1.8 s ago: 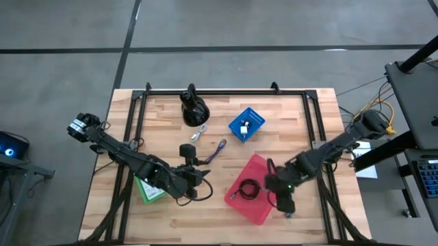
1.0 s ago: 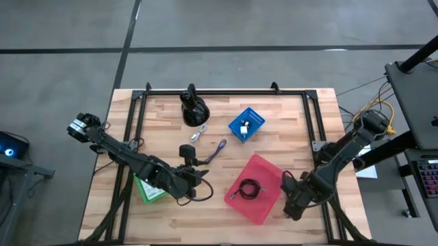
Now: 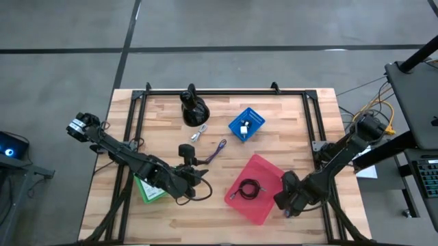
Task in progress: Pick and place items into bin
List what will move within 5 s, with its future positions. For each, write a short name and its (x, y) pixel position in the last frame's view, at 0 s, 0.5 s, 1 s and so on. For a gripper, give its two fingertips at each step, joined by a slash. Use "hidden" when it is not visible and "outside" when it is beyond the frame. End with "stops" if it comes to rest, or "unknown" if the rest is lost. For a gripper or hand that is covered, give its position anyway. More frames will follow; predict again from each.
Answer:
teal bundled cable: (288, 204) (288, 204) hidden hidden hidden (278, 194) (266, 175) (262, 170) (260, 167) stops
robot's right gripper: (284, 197)/(292, 193) (287, 200)/(294, 196) (291, 204)/(293, 203) (295, 212)/(295, 211) (280, 218)/(280, 217) (278, 196)/(278, 196) (266, 175)/(267, 175) (264, 168)/(264, 168) (263, 170)/(263, 170) stops

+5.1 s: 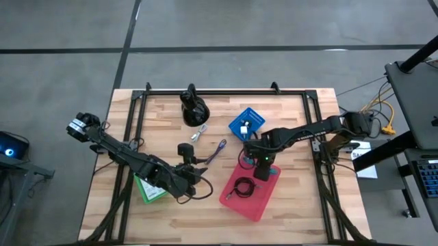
robot's left gripper: (207, 160)/(207, 166) (207, 160)/(207, 166) (207, 159)/(207, 166) (207, 159)/(207, 166) (207, 159)/(207, 166) (207, 159)/(207, 166) (207, 159)/(208, 166) (209, 159)/(210, 166) (217, 156)/(219, 163) (220, 153)/(222, 161) (218, 148)/(222, 157)
robot's right gripper: (261, 169)/(261, 168) (260, 170)/(260, 170) (260, 171)/(260, 170) (258, 171)/(259, 170) (257, 172)/(258, 169) (250, 171)/(250, 168) (243, 169)/(242, 166) (256, 161)/(256, 158) (269, 151)/(270, 149) stops

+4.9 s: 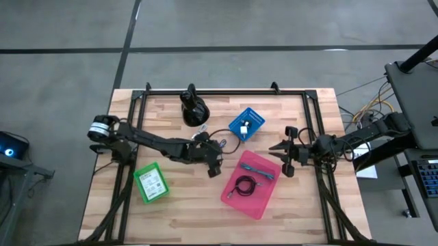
purple bundled cable: (216, 152) (216, 152) (216, 152) (216, 152) (217, 152) (219, 152) (228, 150) (232, 151) (235, 153) stops
robot's left gripper: (219, 149)/(222, 158) (212, 148)/(218, 155) (211, 152)/(217, 159) (206, 153)/(212, 159) (208, 156)/(209, 157) (211, 156)/(211, 156) (219, 154)/(219, 154) (227, 155)/(227, 155) stops
robot's right gripper: (268, 152)/(268, 150) (267, 153)/(267, 150) (267, 153)/(267, 151) (267, 153)/(267, 151) (266, 154)/(267, 151) (266, 154)/(266, 151) (266, 154)/(266, 152) (265, 157)/(265, 153) (259, 156)/(259, 146) (247, 154)/(247, 144) (246, 153)/(246, 146)

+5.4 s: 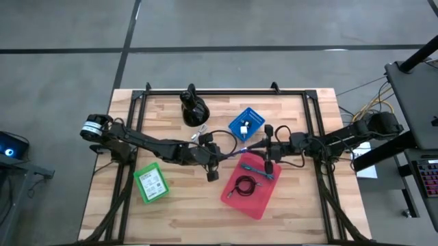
purple bundled cable: (236, 153) (236, 153) (240, 152) (245, 163) (250, 174) (246, 178) (242, 182) (241, 184) stops
robot's left gripper: (226, 156)/(226, 156) (226, 156)/(227, 156) (227, 152)/(228, 158) (223, 148)/(225, 156) (221, 148)/(222, 155) (219, 149)/(220, 156) (219, 149)/(220, 156) (218, 149)/(219, 156) (218, 149)/(219, 156) (208, 138)/(212, 143) (199, 137)/(204, 141)
robot's right gripper: (246, 150)/(246, 148) (246, 150)/(246, 150) (251, 149)/(251, 149) (260, 151)/(260, 151) (265, 163)/(265, 163) (257, 171)/(257, 171) (251, 173)/(251, 173) (252, 175)/(251, 172) (248, 156)/(248, 153) (248, 152)/(249, 149) (248, 152)/(248, 149)

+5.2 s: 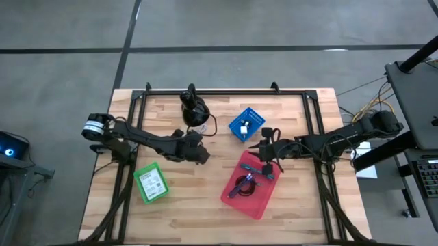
white bundled cable: (199, 133) (199, 133) (199, 133) (199, 133) (199, 134) (201, 134) (204, 139) (207, 144) (211, 148) (222, 153) (223, 156)
robot's left gripper: (196, 139)/(201, 143) (195, 138)/(200, 141) (193, 137)/(198, 139) (194, 137)/(200, 140) (193, 137)/(198, 140) (196, 140)/(196, 140) (195, 144)/(196, 144) (202, 147)/(202, 148) (208, 150)/(208, 150) (212, 156)/(212, 156) (213, 158)/(214, 158)
robot's right gripper: (248, 152)/(248, 149) (248, 152)/(248, 149) (249, 152)/(249, 149) (249, 152)/(249, 150) (248, 152)/(248, 150) (248, 152)/(248, 150) (248, 152)/(248, 150) (248, 152)/(248, 150) (248, 152)/(248, 150) (244, 167)/(243, 165) (233, 163)/(232, 154)

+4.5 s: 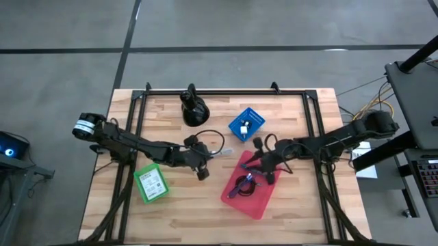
white bundled cable: (222, 153) (223, 156) (224, 158) (225, 160) (225, 161) (225, 161) (229, 162) (246, 169) (255, 180) stops
robot's left gripper: (212, 156)/(212, 156) (213, 158)/(214, 158) (215, 161)/(215, 162) (217, 163)/(217, 164) (217, 163)/(217, 164) (217, 163)/(217, 164) (217, 162)/(217, 165) (218, 163)/(218, 169) (218, 163)/(218, 169) (218, 153)/(219, 158) (197, 142)/(198, 148)
robot's right gripper: (244, 167)/(243, 165) (233, 163)/(232, 154) (231, 164)/(229, 155) (232, 164)/(230, 155) (231, 163)/(230, 156) (230, 160)/(230, 160) (233, 163)/(233, 162) (249, 168)/(249, 168) (258, 181)/(257, 178) (259, 164)/(260, 159) (278, 189)/(276, 186)

